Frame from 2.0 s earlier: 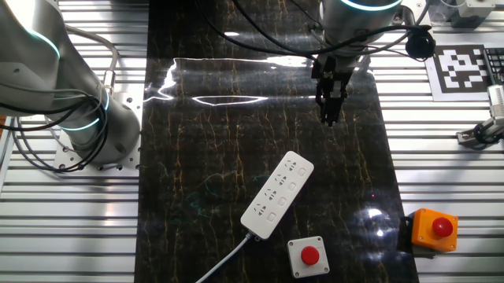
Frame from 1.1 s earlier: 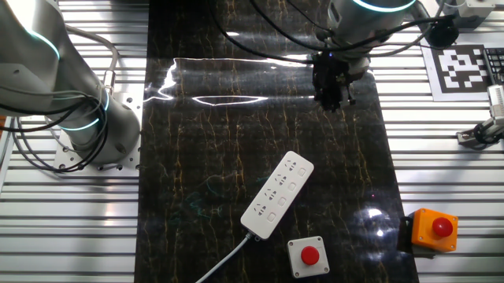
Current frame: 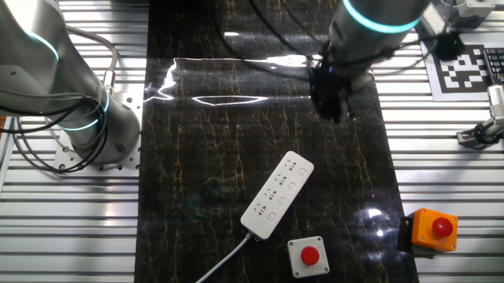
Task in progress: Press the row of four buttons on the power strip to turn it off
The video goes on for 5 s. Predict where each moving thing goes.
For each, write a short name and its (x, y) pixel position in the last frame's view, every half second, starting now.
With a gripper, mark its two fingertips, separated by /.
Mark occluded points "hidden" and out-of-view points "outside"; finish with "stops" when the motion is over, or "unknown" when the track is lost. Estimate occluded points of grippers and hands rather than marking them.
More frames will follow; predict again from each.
gripper: (317, 114)/(317, 114) (309, 139)/(309, 139) (305, 155)/(305, 155) (308, 155)/(308, 155) (309, 155)/(309, 155) (307, 155)/(307, 155) (307, 157)/(307, 157) (301, 182)/(307, 188) (289, 201)/(305, 213) (285, 208)/(300, 219) (284, 208)/(299, 219)

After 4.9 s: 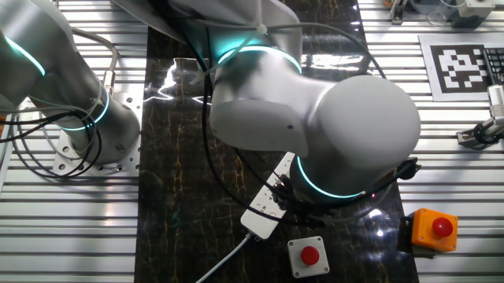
gripper: (285, 208)/(300, 219) (285, 208)/(300, 220) (285, 208)/(300, 220) (284, 208)/(299, 220) (281, 212)/(296, 224) (276, 215)/(290, 226) stops

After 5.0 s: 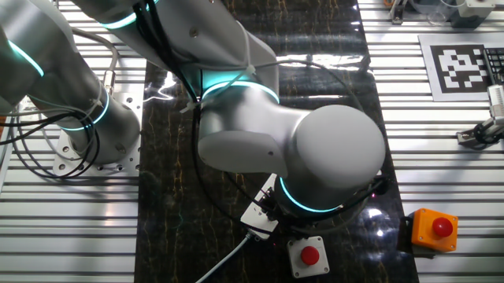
gripper: (274, 218)/(288, 229) (278, 211)/(292, 222) (285, 206)/(298, 218) (285, 205)/(299, 216) (285, 205)/(299, 216) (284, 195)/(298, 206) (290, 191)/(304, 203) (292, 190)/(306, 201) (293, 190)/(307, 201) (295, 189)/(308, 201) (297, 184)/(310, 196)

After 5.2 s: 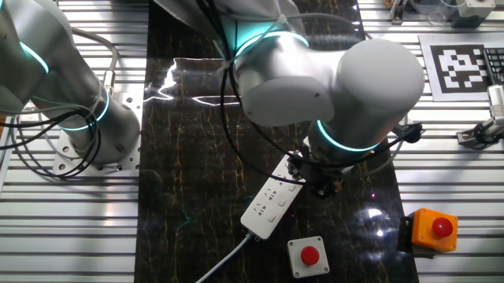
gripper: (298, 182)/(311, 193) (304, 177)/(318, 188) (304, 178)/(317, 189) (304, 178)/(317, 189) (306, 180)/(316, 187) (304, 178)/(317, 189) (304, 175)/(317, 185) (303, 174)/(317, 185) (302, 168)/(316, 179) (300, 162)/(312, 174) (300, 162)/(302, 164)

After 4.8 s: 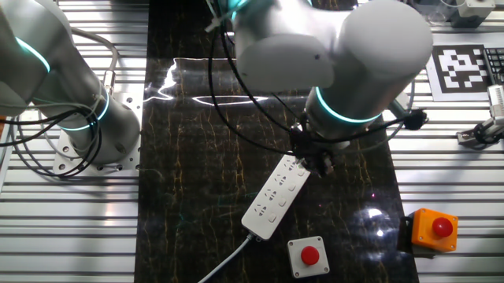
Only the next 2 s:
gripper: (298, 160)/(305, 169) (298, 158)/(298, 158) stops

